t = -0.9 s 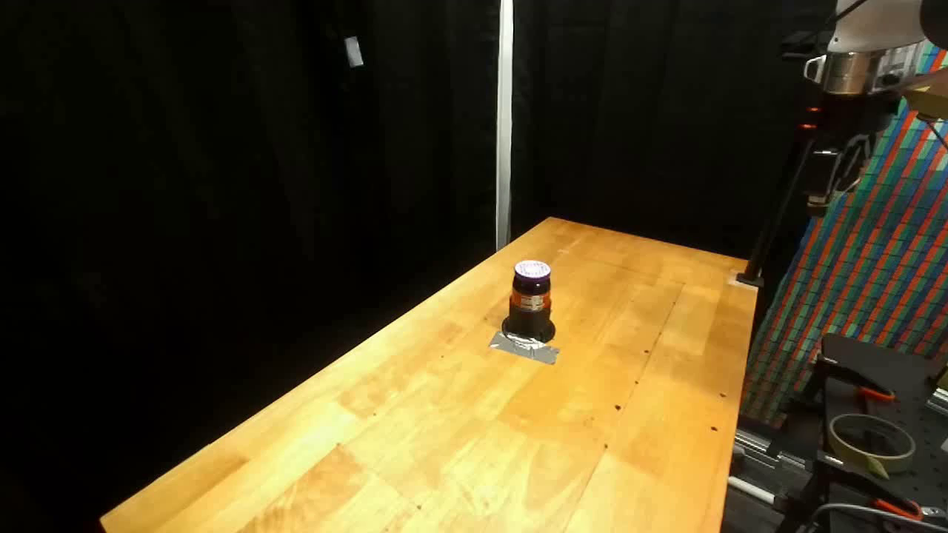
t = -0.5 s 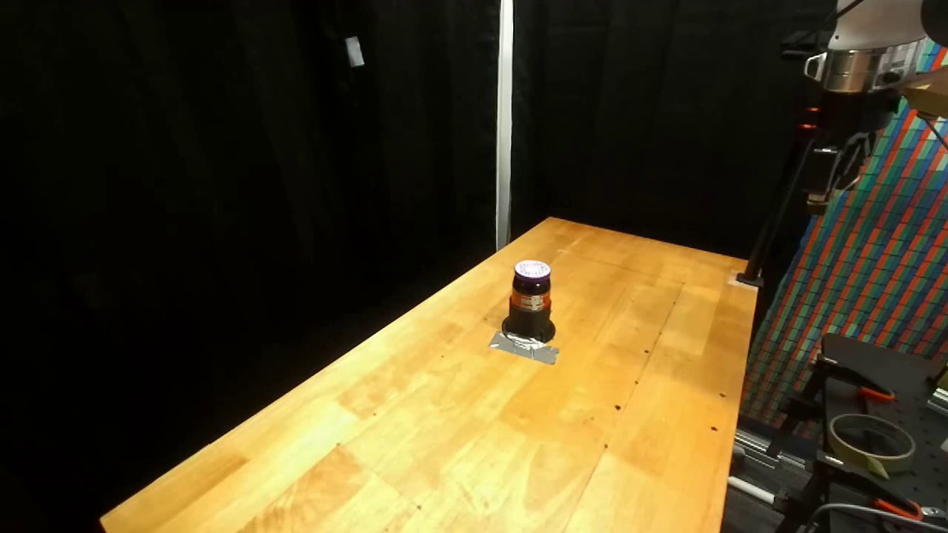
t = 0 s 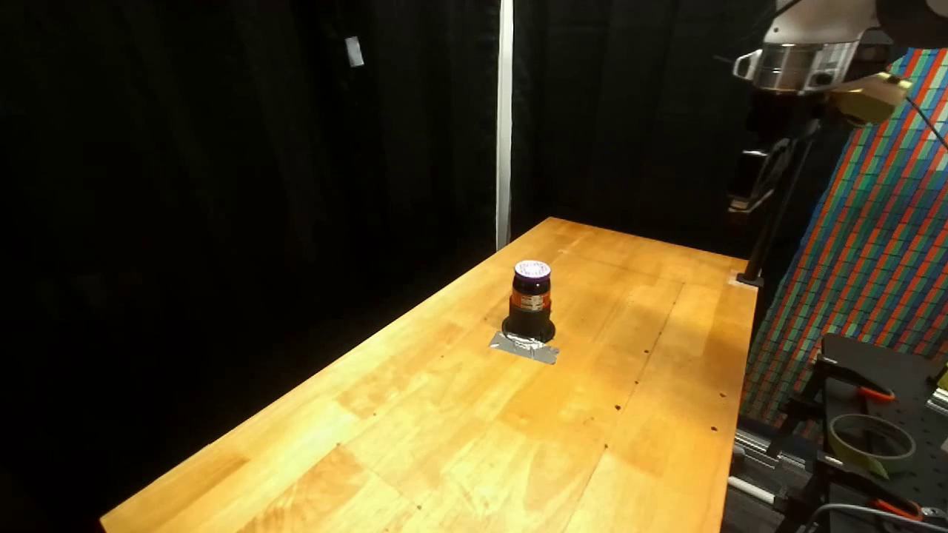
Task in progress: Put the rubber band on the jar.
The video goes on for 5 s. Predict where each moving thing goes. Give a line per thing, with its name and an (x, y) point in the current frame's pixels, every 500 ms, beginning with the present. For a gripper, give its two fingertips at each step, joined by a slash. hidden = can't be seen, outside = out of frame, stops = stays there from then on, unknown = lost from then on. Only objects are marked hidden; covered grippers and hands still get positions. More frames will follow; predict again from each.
thin rubber band: (752, 203) (650, 228) (548, 253) (535, 261) (524, 268) (531, 272) (538, 276) (544, 280) stops
gripper: (761, 199)/(740, 220) (637, 228)/(612, 245) (563, 249)/(534, 264) (539, 254)/(510, 270) (536, 264)/(508, 281) (543, 271)/(514, 288) (553, 273)/(524, 288) (565, 279)/(535, 292) (587, 287)/(560, 300) (582, 296)/(572, 301) (574, 294)/(573, 295)

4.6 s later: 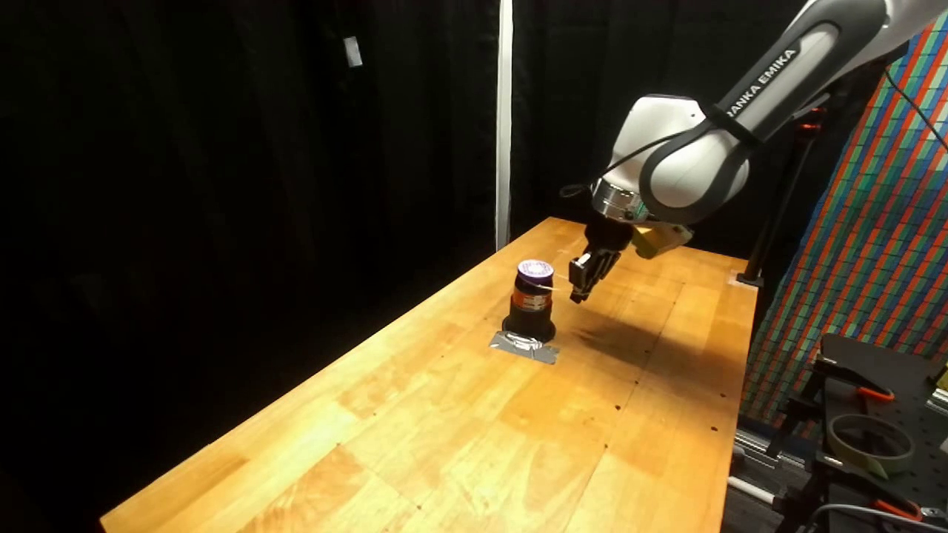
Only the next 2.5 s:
gripper: (582, 298)/(575, 301) (570, 291)/(568, 293) (571, 294)/(570, 296) (569, 295)/(568, 297) (548, 276)/(547, 278) (559, 288)/(554, 296)

